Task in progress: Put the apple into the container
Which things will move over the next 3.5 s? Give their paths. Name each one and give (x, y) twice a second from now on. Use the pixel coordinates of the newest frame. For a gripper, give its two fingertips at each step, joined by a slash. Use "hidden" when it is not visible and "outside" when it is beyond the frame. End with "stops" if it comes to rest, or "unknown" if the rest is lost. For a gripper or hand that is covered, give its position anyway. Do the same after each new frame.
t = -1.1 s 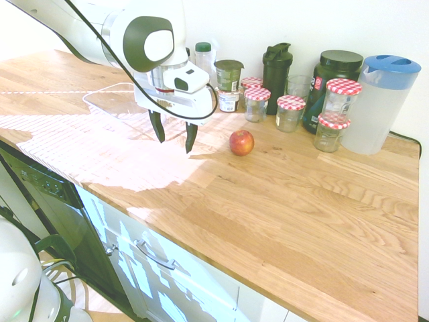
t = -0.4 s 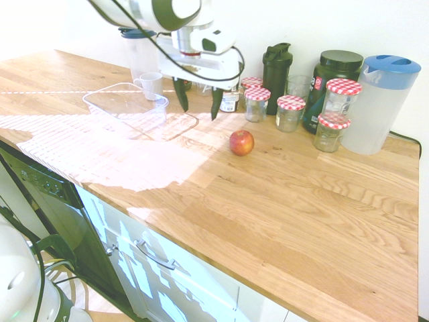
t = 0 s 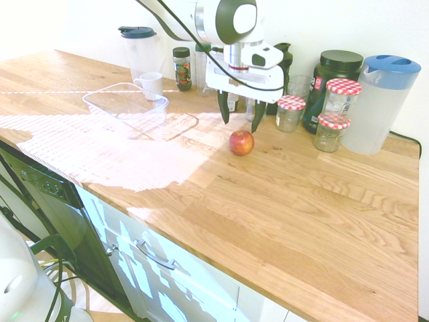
red apple: (241, 143) (241, 143) (240, 143) (232, 115) (138, 77) (125, 84) (125, 96) (125, 109)
gripper: (256, 132)/(231, 124) (256, 144)/(231, 135) (253, 150)/(231, 142) (244, 122)/(224, 115) (149, 69)/(130, 66) (129, 94)/(111, 91) (133, 109)/(116, 106) (136, 108)/(117, 104)

